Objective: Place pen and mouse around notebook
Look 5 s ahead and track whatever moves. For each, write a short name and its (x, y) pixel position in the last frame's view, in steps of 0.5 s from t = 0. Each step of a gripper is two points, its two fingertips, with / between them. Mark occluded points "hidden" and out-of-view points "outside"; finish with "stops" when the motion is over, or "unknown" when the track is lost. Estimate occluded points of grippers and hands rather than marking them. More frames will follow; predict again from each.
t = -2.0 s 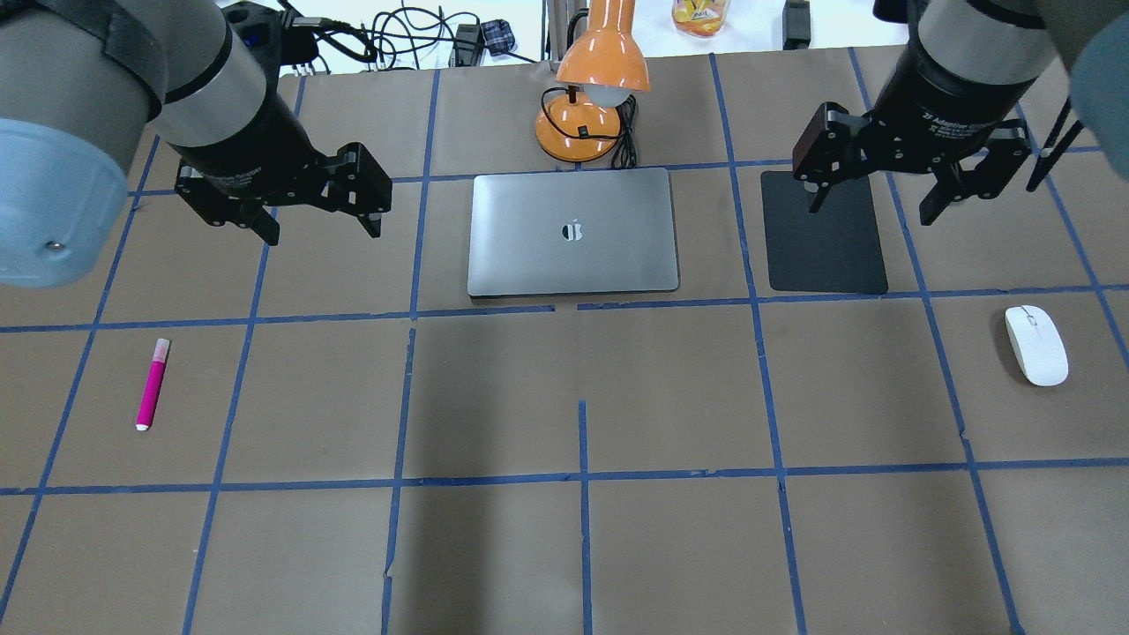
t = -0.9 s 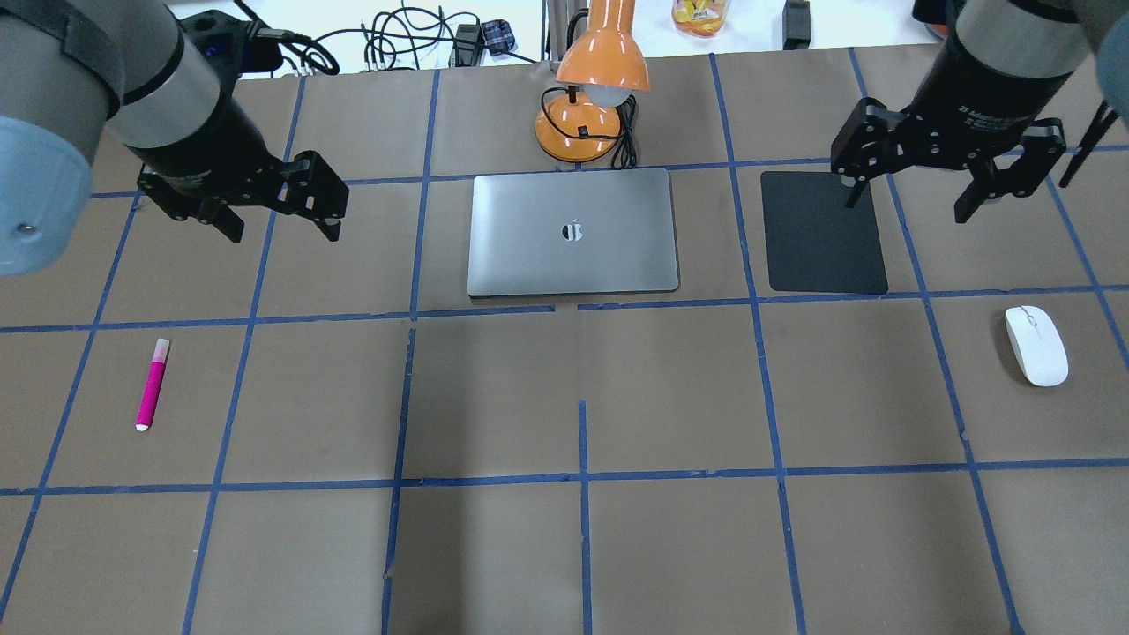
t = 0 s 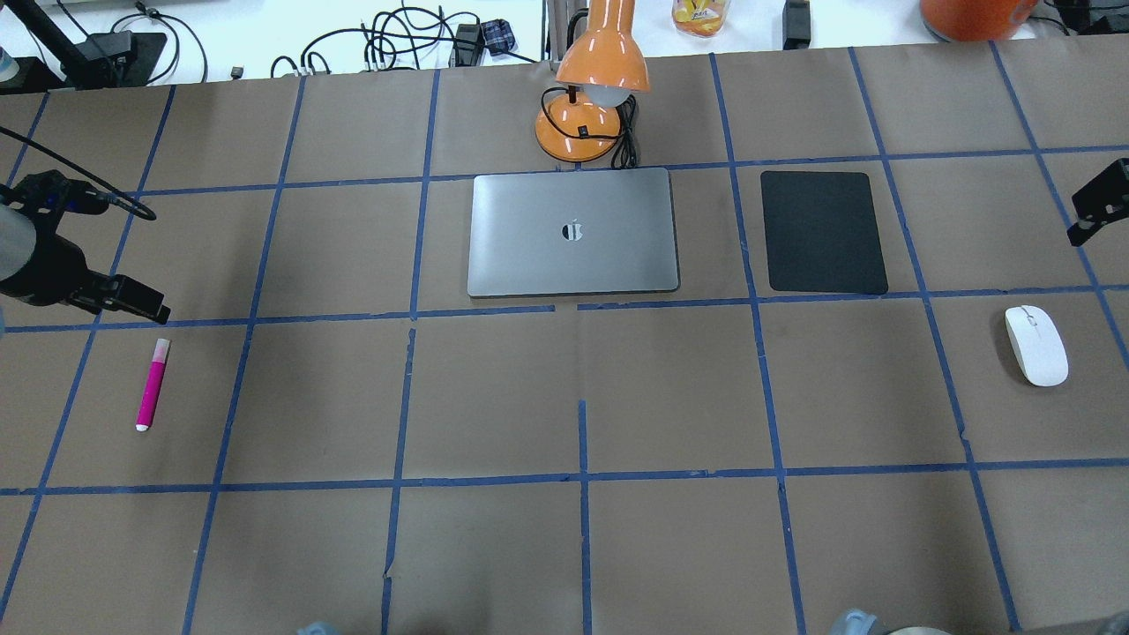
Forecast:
pink pen: (152, 385) (152, 385) (152, 385) (156, 389) (219, 366) (366, 352) (476, 359) (522, 371) (567, 384) (584, 388) (584, 388)
robot's left gripper: (104, 309)/(166, 318) (122, 357)/(180, 362) (138, 378)/(171, 377) (155, 384)/(165, 383) (208, 361)/(220, 358) (363, 350)/(373, 343) (486, 362)/(492, 352) (555, 379)/(558, 368) (574, 390)/(577, 379) (564, 380)/(575, 347) (480, 320)/(529, 270)
robot's right gripper: (1075, 239)/outside (1058, 280)/outside (1032, 297)/(1104, 295) (1011, 312)/(1079, 312) (1005, 321)/(1072, 321) (997, 334)/(1063, 335) (995, 338)/(1060, 339) (994, 340)/(1058, 341) (999, 338)/(1058, 339) (1000, 340)/(1054, 341) (1006, 339)/(1049, 340)

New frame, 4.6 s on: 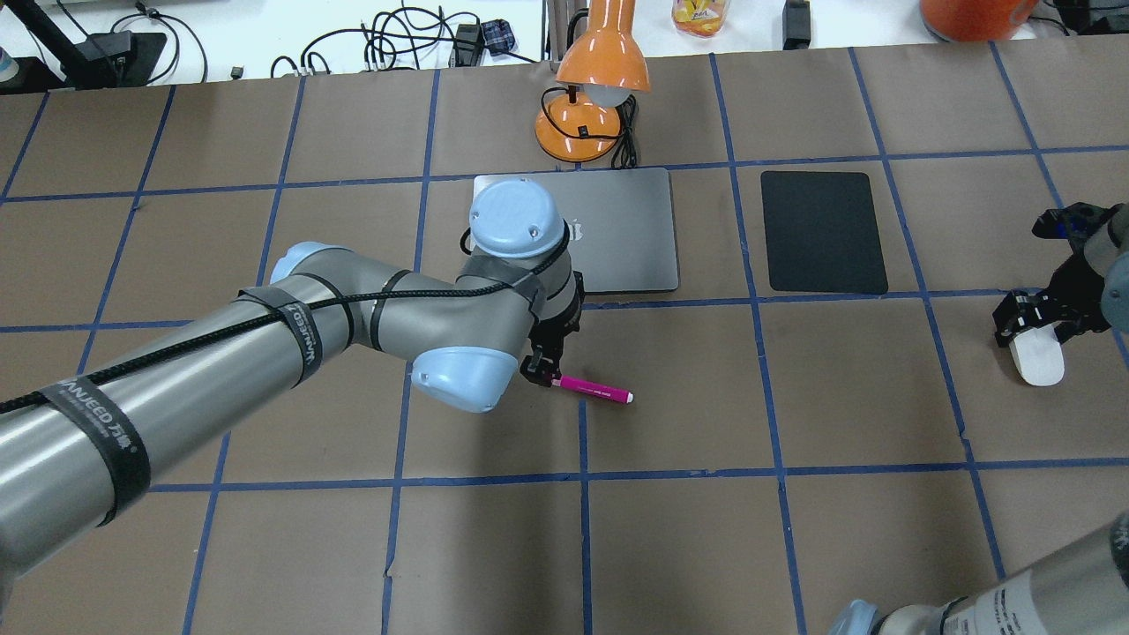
white computer mouse: (1034, 346) (1040, 337) (1047, 328) (1015, 280) (920, 224) (840, 200) (820, 213) stops
robot's left gripper: (556, 372)/(570, 334) (461, 310)/(517, 263) (352, 250)/(437, 234) (306, 209)/(393, 208) (276, 198)/(368, 192) (270, 206)/(364, 200) (268, 207)/(362, 200) (266, 206)/(362, 200) (266, 210)/(361, 204) (268, 212)/(363, 206) (251, 209)/(345, 200)
robot's right gripper: (1000, 340)/(1053, 341) (1007, 339)/(1049, 340) (1017, 325)/(1061, 325) (984, 273)/(1028, 271) (886, 213)/(929, 212) (815, 191)/(853, 195) (799, 207)/(837, 212) (795, 206)/(841, 210) (803, 187)/(866, 190) (825, 193)/(907, 196) (848, 225)/(945, 228)

